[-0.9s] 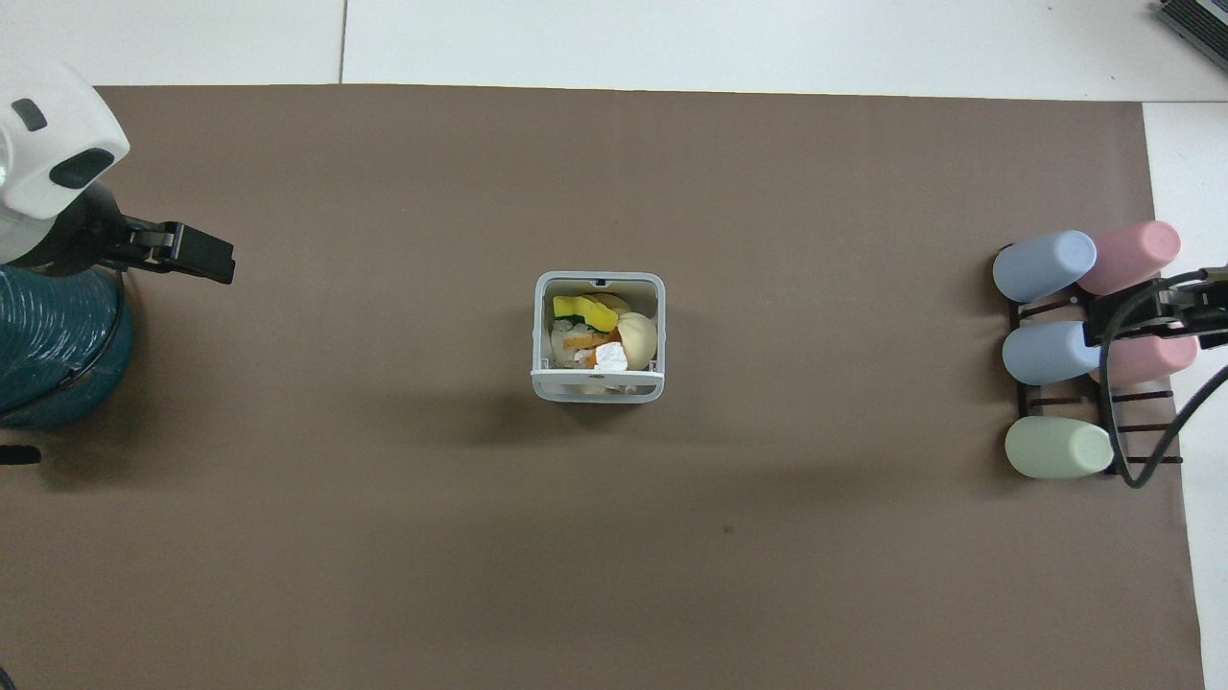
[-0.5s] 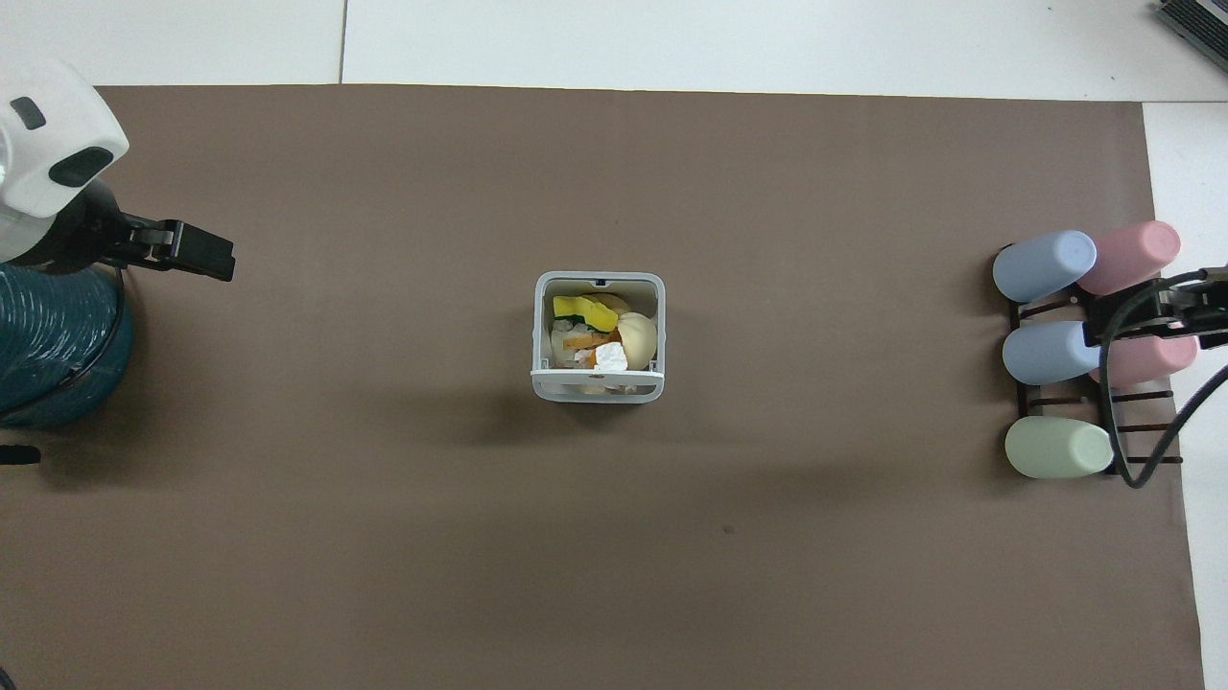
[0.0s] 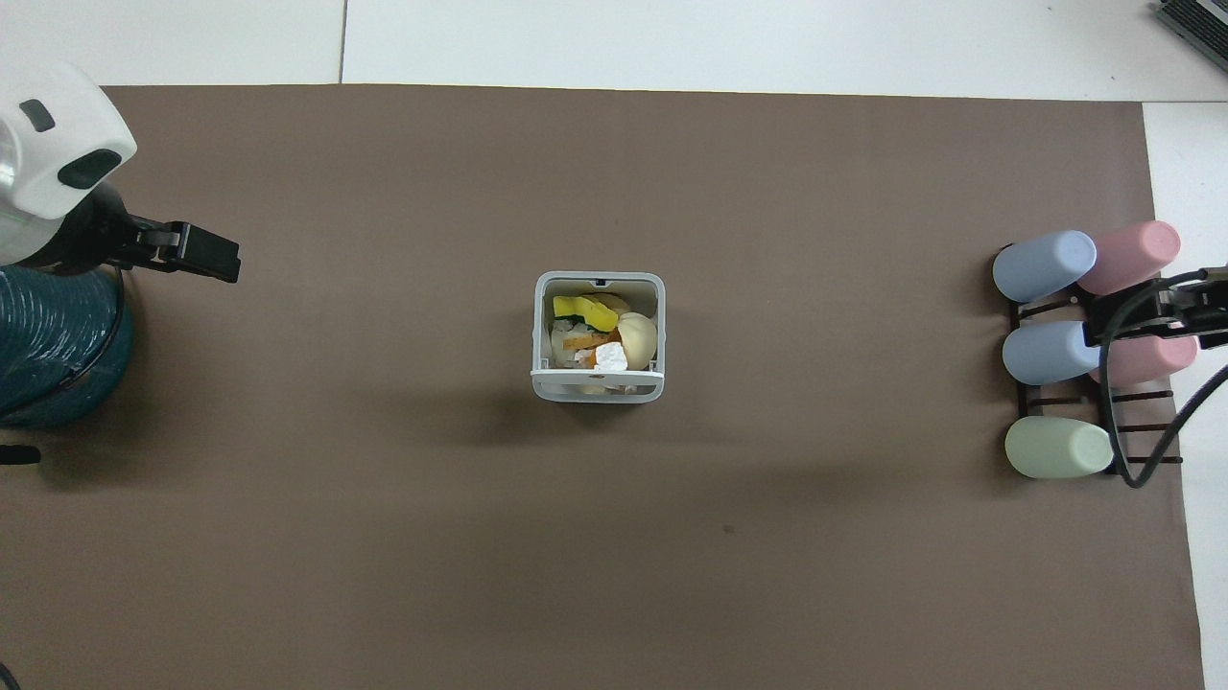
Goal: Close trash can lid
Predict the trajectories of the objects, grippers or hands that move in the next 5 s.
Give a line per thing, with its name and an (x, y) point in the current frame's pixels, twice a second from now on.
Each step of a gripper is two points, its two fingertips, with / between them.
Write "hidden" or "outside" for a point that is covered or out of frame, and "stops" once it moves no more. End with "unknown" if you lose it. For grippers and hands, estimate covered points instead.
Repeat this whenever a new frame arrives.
white trash can lid: (599, 381) (599, 381) (599, 381) (599, 381) (599, 381) (599, 371) (599, 351) (599, 337) stops
robot's left gripper: (228, 268)/(130, 256) (240, 275)/(144, 263) (292, 304)/(256, 301) (425, 396)/(424, 396) (531, 417)/(530, 417) (591, 360)/(591, 360) (598, 303)/(597, 303) (609, 287)/(608, 287) (609, 289)/(606, 290) (609, 288)/(606, 289) (566, 257)/(563, 259)

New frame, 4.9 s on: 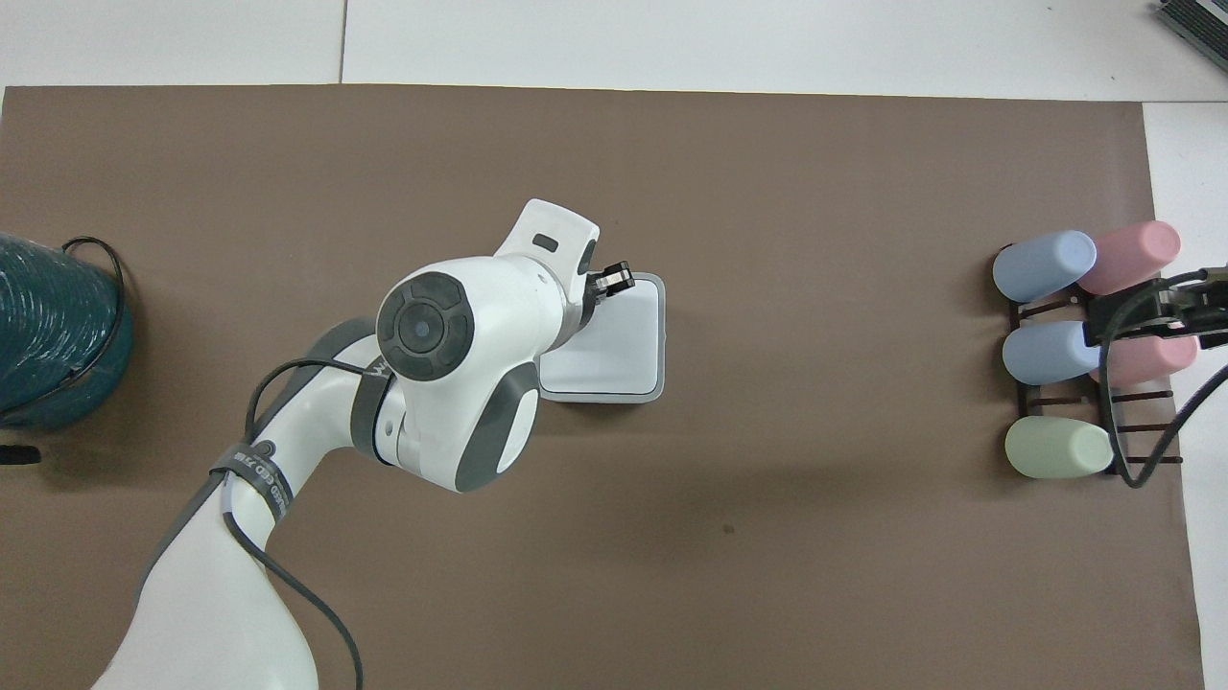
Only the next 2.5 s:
robot's left gripper: (585, 269)/(582, 270) (484, 240)/(480, 241) (310, 253)/(305, 253) (205, 291)/(190, 288) (197, 327)/(138, 313) (220, 302)/(118, 278)

